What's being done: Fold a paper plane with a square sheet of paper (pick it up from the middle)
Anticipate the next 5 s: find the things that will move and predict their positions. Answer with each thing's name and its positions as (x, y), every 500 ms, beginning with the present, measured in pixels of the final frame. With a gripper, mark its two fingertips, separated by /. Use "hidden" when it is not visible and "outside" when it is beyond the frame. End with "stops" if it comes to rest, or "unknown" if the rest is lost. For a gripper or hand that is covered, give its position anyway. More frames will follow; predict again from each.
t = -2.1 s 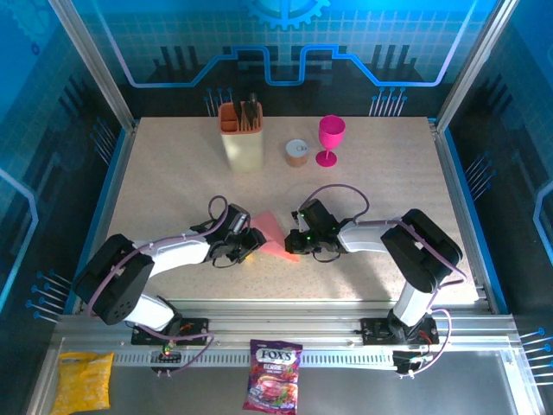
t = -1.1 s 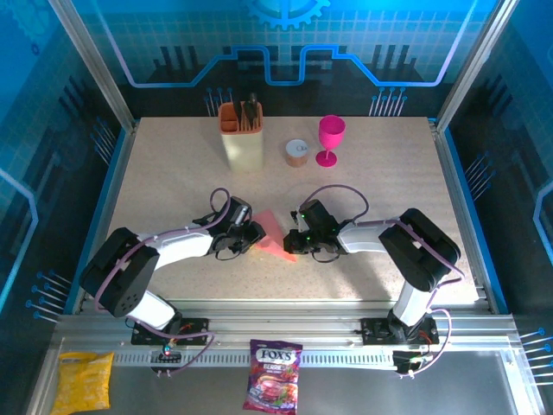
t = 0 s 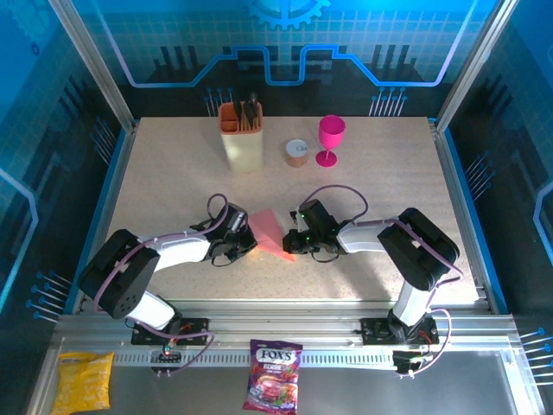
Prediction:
robot's right gripper: (284, 247)/(285, 247) (285, 247)/(285, 247) (284, 247)/(285, 247) (283, 248)/(284, 248) (283, 248)/(284, 248) (283, 248)/(284, 248) (283, 248)/(283, 248) (276, 239)/(276, 239) (268, 248)/(268, 248) (268, 243)/(272, 242) (268, 266)/(278, 260)

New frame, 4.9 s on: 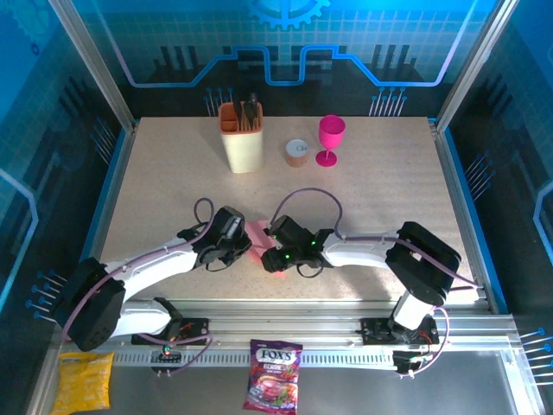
robot's left gripper: (247, 245)/(247, 245) (245, 246)/(245, 246) (245, 246)/(245, 245) (244, 245)/(245, 245) (244, 246)/(244, 246) (244, 245)/(244, 245) (236, 239)/(242, 233) (246, 239)/(246, 239) (260, 242)/(260, 242) (266, 240)/(266, 240) (268, 241)/(268, 241)

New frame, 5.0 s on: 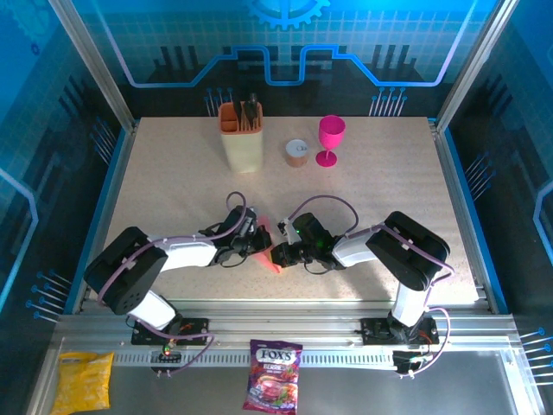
robot's left gripper: (269, 240)/(269, 240) (269, 236)/(269, 236) (266, 232)/(266, 232) (265, 231)/(265, 231) (265, 231)/(265, 231) (264, 231)/(264, 231) (264, 231)/(264, 231) (264, 232)/(264, 232) (263, 231)/(263, 231) (253, 234)/(253, 234) (250, 237)/(251, 237)
robot's right gripper: (271, 258)/(271, 258) (271, 258)/(271, 258) (271, 258)/(271, 258) (278, 256)/(281, 256) (267, 249)/(267, 249) (267, 255)/(267, 255) (266, 258)/(267, 258) (268, 266)/(269, 266) (279, 277)/(279, 277) (286, 261)/(286, 261) (264, 258)/(264, 258)

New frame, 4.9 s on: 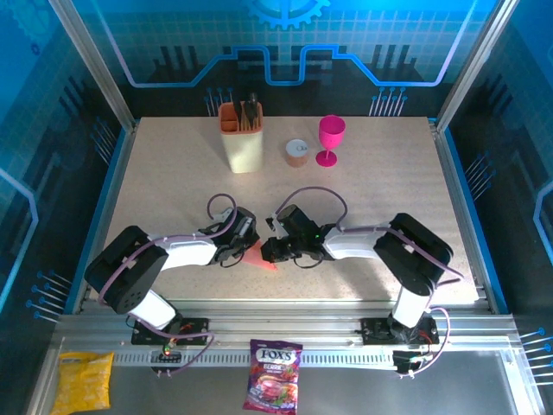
robot's left gripper: (250, 237)/(251, 237) (250, 237)/(250, 237) (260, 241)/(260, 241) (255, 247)/(255, 247) (243, 237)/(243, 237) (228, 223)/(229, 223) (215, 219)/(215, 219) (232, 226)/(233, 226) (224, 229)/(225, 229) (234, 221)/(234, 221) (233, 227)/(233, 227)

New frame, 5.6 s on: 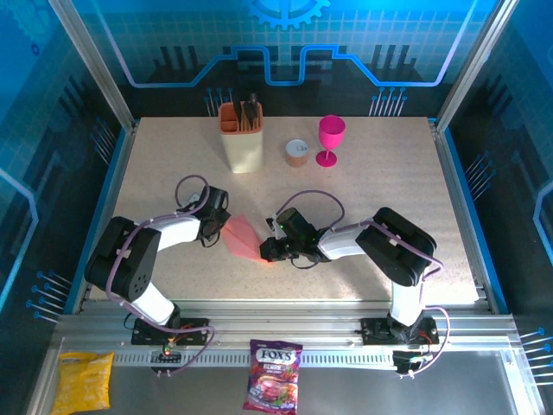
pink folded paper: (241, 238) (242, 238) (246, 237) (247, 237) (248, 235) (254, 232) (258, 231) (259, 231) (259, 231) (260, 233) (323, 201)
robot's left gripper: (216, 220)/(216, 220) (237, 219)/(238, 218) (245, 226)/(246, 226) (246, 224)/(246, 224) (247, 223)/(247, 223) (251, 221)/(252, 221) (260, 222)/(261, 222) (261, 222)/(261, 222) (262, 222)/(262, 222) (255, 224)/(255, 224) (229, 216)/(233, 213)
robot's right gripper: (264, 257)/(264, 257) (264, 257)/(264, 257) (271, 260)/(271, 260) (284, 269)/(285, 269) (273, 261)/(273, 261) (287, 262)/(288, 262) (282, 260)/(289, 260) (283, 259)/(288, 260) (271, 249)/(277, 250) (276, 247)/(277, 247) (327, 220)/(328, 220)

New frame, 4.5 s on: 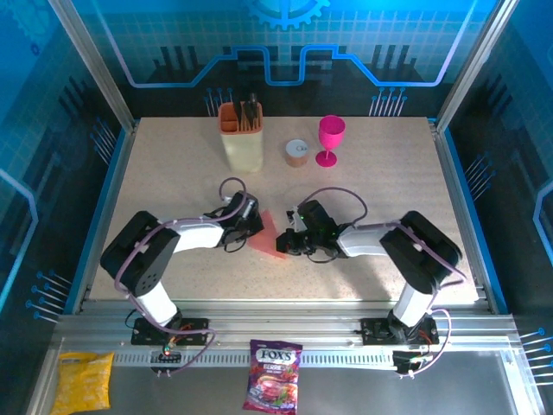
pink folded paper: (260, 233) (323, 201) (321, 233) (320, 241) (319, 243) (318, 242) (313, 239) (299, 233) (296, 233) stops
robot's left gripper: (256, 224)/(256, 224) (229, 215)/(233, 212) (219, 231)/(223, 226) (218, 232)/(222, 227) (281, 240)/(290, 237) (318, 255)/(328, 254) (311, 250)/(320, 248) (294, 244)/(302, 242) (289, 238)/(297, 237) (285, 238)/(293, 236) (282, 239)/(289, 236)
robot's right gripper: (276, 247)/(276, 247) (326, 220)/(327, 220) (334, 246)/(334, 246) (290, 261)/(305, 250) (341, 223)/(363, 225) (346, 226)/(375, 233) (343, 240)/(371, 247) (324, 250)/(343, 255) (310, 248)/(326, 253) (305, 243)/(319, 248) (298, 239)/(309, 243)

